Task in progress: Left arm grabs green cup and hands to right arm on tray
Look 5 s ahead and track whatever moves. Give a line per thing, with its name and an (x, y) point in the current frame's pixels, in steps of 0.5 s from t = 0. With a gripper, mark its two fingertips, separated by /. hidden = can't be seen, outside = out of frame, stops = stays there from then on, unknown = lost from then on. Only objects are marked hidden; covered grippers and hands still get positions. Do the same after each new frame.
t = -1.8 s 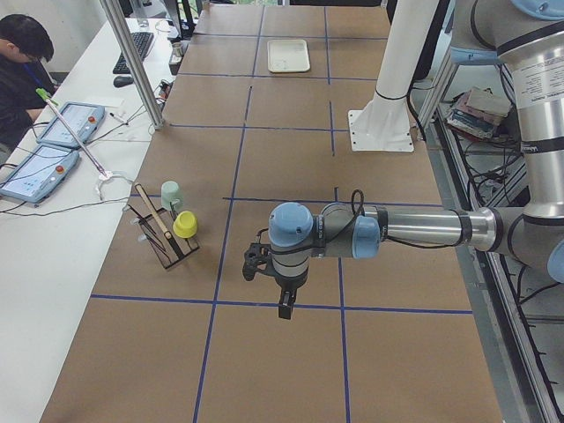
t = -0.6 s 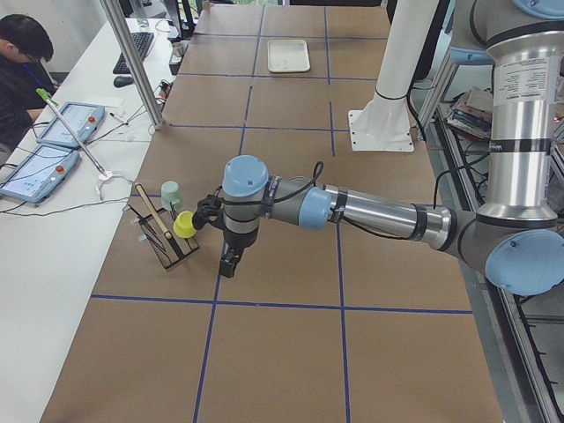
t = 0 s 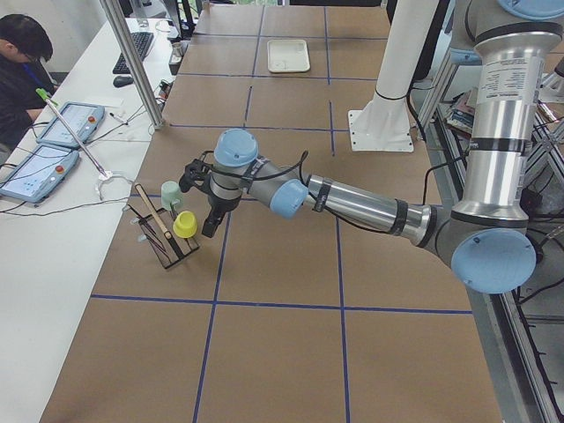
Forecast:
pale green cup: (171, 196) (171, 196) (171, 196) (171, 196) (171, 196) (171, 196) (171, 196) (171, 196) (171, 194) (172, 183) (173, 171)
robot's left gripper: (211, 234)/(225, 209) (193, 191)/(204, 168) (171, 183)/(180, 164) (162, 188)/(171, 171) (159, 197)/(169, 180) (161, 201)/(170, 184) (162, 202)/(171, 185) (164, 201)/(173, 184) (169, 203)/(177, 187) (168, 194)/(175, 181) (166, 182)/(172, 168)

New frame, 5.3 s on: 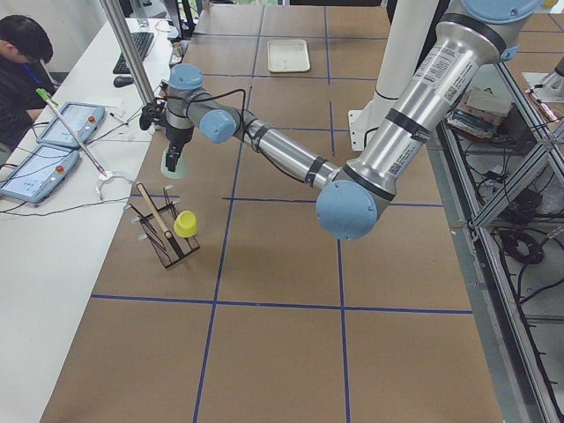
pale green cup: (174, 164) (196, 154) (218, 144) (239, 132) (261, 113) (283, 94) (294, 86) (306, 78) (312, 73) stops
robot's left gripper: (172, 171)/(178, 157) (196, 163)/(197, 147) (219, 158)/(218, 141) (246, 140)/(245, 123) (269, 119)/(267, 102) (288, 104)/(287, 87) (302, 90)/(301, 73) (313, 82)/(312, 66) stops
robot's right gripper: (294, 6)/outside (289, 7)/(287, 2) (282, 17)/(280, 14) (278, 27)/(277, 28) (284, 31)/(283, 40) (301, 30)/(298, 47) (312, 33)/(310, 54) (309, 39)/(308, 60) (305, 44)/(304, 65) (308, 51)/(308, 70) (312, 53)/(312, 72)

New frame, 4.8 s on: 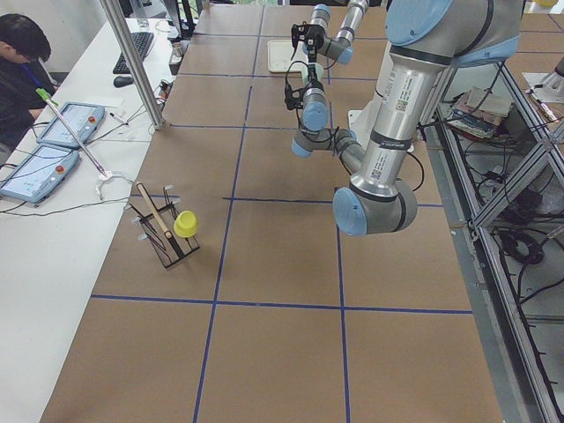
pale green cup: (313, 73) (313, 73) (313, 73) (313, 73) (313, 72) (313, 71) (310, 73) (305, 74) (301, 76) (288, 74) (270, 68)
robot's left gripper: (313, 84)/(311, 68) (313, 84)/(311, 68) (313, 84)/(311, 68) (313, 83)/(312, 67) (313, 80)/(312, 64) (313, 80)/(312, 64) (313, 82)/(310, 60) (304, 87)/(300, 65) (273, 99)/(269, 77) (246, 130)/(242, 107) (230, 156)/(232, 134)
robot's right gripper: (311, 53)/(311, 72) (312, 54)/(312, 72) (311, 60)/(311, 72) (311, 64)/(311, 69) (312, 63)/(312, 69) (312, 64)/(312, 67) (312, 64)/(312, 65) (312, 63)/(312, 64) (308, 67)/(308, 67) (285, 77)/(285, 77) (268, 71)/(269, 71)

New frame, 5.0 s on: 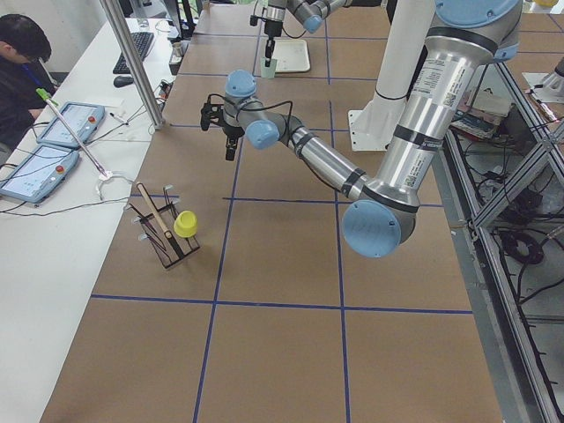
pale green cup: (268, 68) (274, 54) (280, 40) (282, 35) (280, 40) (281, 46) stops
robot's left gripper: (229, 159)/(233, 138) (232, 208)/(244, 188) (258, 271)/(268, 244) (295, 305)/(300, 272) (298, 305)/(302, 272) (298, 303)/(302, 271) (297, 303)/(301, 271) (294, 305)/(300, 273) (296, 307)/(301, 274) (303, 313)/(307, 281) (303, 314)/(307, 281)
robot's right gripper: (268, 69)/(268, 69) (277, 44)/(277, 44) (282, 37)/(282, 37) (285, 37)/(285, 37) (281, 44)/(281, 44) (282, 51)/(282, 48) (283, 43)/(282, 36) (286, 19)/(282, 11) (299, 8)/(296, 1) stops

